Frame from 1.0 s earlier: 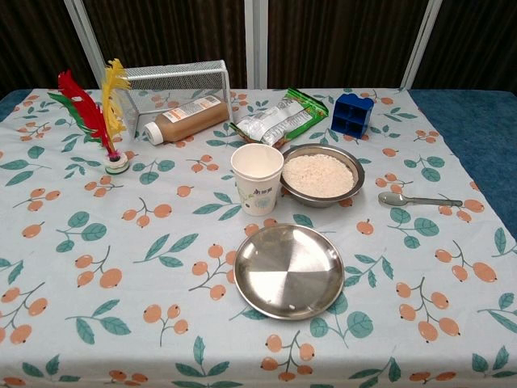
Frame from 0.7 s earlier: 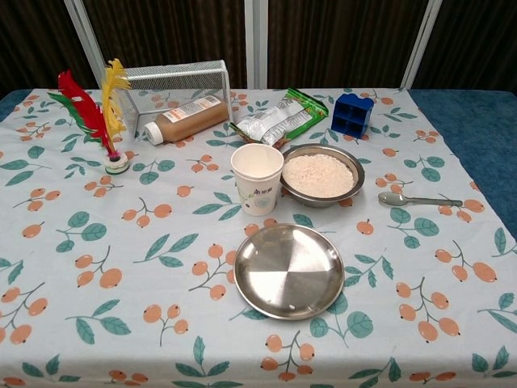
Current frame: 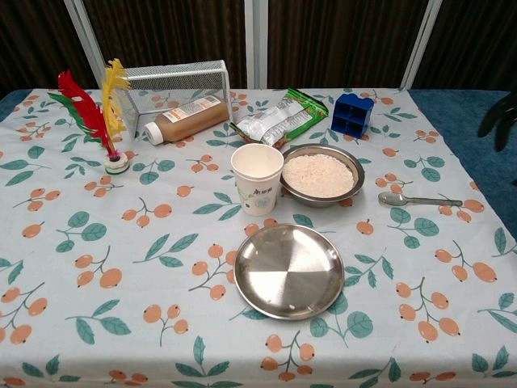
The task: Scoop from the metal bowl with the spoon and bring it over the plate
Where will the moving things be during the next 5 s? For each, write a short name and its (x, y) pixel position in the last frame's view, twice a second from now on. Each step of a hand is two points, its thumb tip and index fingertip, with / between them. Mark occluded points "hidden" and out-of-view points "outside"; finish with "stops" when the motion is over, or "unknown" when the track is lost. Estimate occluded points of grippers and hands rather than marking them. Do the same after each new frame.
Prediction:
metal spoon: (417, 200) (417, 200) (417, 200) (417, 200) (414, 196) (431, 161) (385, 139) (358, 155) (331, 157) (333, 156) (341, 132)
five-fingered robot hand: (515, 168)/(498, 149) (455, 204)/(452, 180) (439, 210)/(440, 193) (434, 208)/(439, 198) (430, 207)/(439, 200) (451, 169)/(460, 161) (405, 138)/(410, 128) (380, 149)/(371, 147) (347, 151)/(339, 148) (356, 151)/(346, 147) (363, 130)/(357, 125)

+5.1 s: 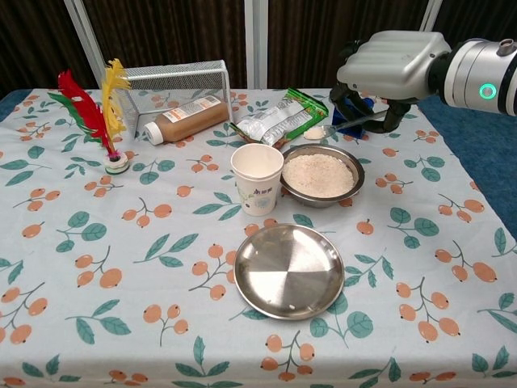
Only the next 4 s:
metal spoon: (343, 126) (304, 122) (282, 134) (256, 131) (263, 136) (279, 128) (292, 140) (288, 223) (288, 251)
five-fingered robot hand: (364, 125)/(359, 120) (328, 115)/(316, 111) (305, 117)/(291, 116) (272, 111)/(255, 117) (277, 120)/(258, 130) (300, 113)/(283, 114) (318, 133)/(306, 126) (310, 216)/(299, 207) (320, 243)/(298, 213)

